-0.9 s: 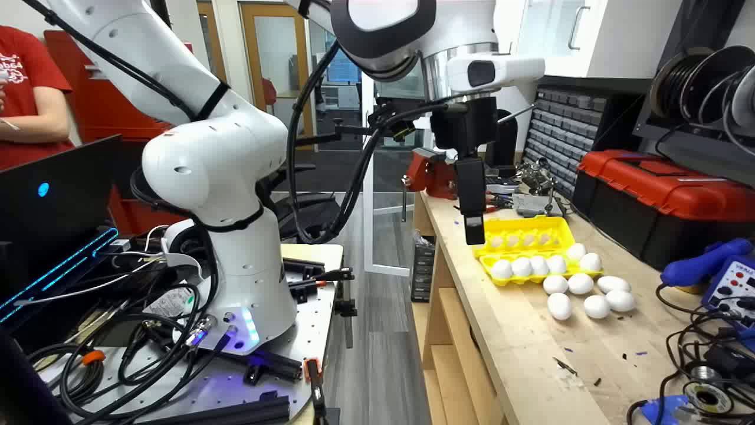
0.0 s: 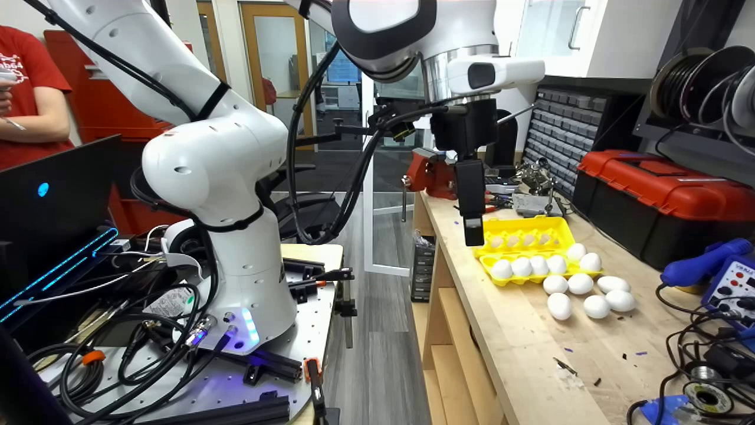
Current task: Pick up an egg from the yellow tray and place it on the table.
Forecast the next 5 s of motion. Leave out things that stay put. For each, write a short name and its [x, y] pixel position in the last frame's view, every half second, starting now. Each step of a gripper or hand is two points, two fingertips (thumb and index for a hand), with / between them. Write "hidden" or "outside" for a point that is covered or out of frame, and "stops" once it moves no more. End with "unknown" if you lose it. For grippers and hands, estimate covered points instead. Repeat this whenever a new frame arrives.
white VR controller: [5, 89] [10, 86] [35, 90] [66, 96] [108, 105] [98, 92] [86, 90] [88, 102] [98, 111] [105, 121] [108, 130]
hand on the right: [7, 85]/[13, 94] [15, 82]/[24, 87] [41, 87]/[54, 91] [73, 94]/[89, 97] [113, 102]/[131, 104] [104, 88]/[121, 91] [91, 88]/[109, 91] [94, 100]/[112, 103] [102, 109]/[121, 111] [109, 118]/[128, 121] [113, 127]/[132, 131]
gripper: [476, 243]/[473, 222] [476, 243]/[473, 222] [477, 241]/[473, 221] [478, 235]/[472, 216] [491, 226]/[482, 209] [504, 221]/[492, 205] [506, 220]/[493, 204] [503, 228]/[490, 211] [503, 237]/[490, 219] [504, 243]/[490, 225] [508, 255]/[494, 235]

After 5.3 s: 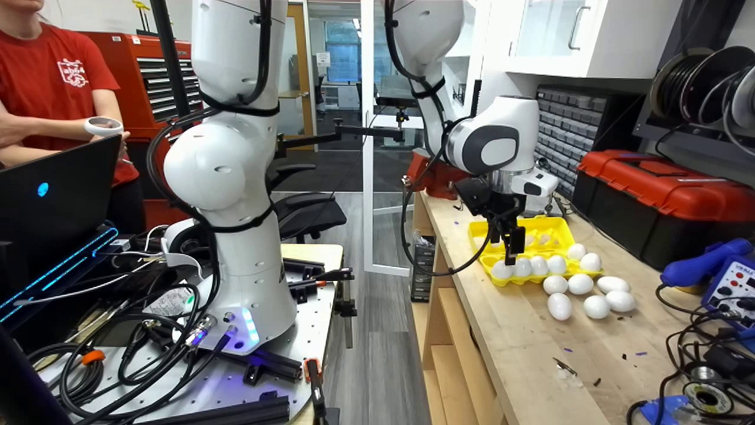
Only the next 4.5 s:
white egg: [501, 270] [501, 270] [502, 270] [504, 270] [512, 270] [522, 270] [532, 270] [516, 288] [521, 294] [541, 302]
white egg: [559, 306] [559, 306] [559, 306] [559, 306] [559, 306] [559, 306] [559, 306] [559, 306] [561, 306] [576, 312]
white VR controller: [105, 133] [107, 138] [101, 130] [92, 119] [89, 120] [88, 123] [86, 126] [97, 141] [97, 139] [87, 127]
hand on the right: [110, 130]/[129, 135] [112, 135]/[130, 140] [105, 128]/[123, 132] [96, 118]/[115, 120] [93, 118]/[112, 122] [91, 122]/[110, 126] [90, 125]/[108, 131] [100, 137]/[117, 143] [99, 135]/[116, 142] [91, 125]/[111, 133]
gripper: [510, 263]/[495, 243] [508, 274]/[494, 253] [508, 276]/[499, 261] [508, 275]/[501, 263] [518, 265]/[511, 254] [535, 259]/[527, 248] [540, 273]/[532, 261] [522, 293]/[514, 281] [526, 298]/[518, 286] [542, 301]/[526, 280]

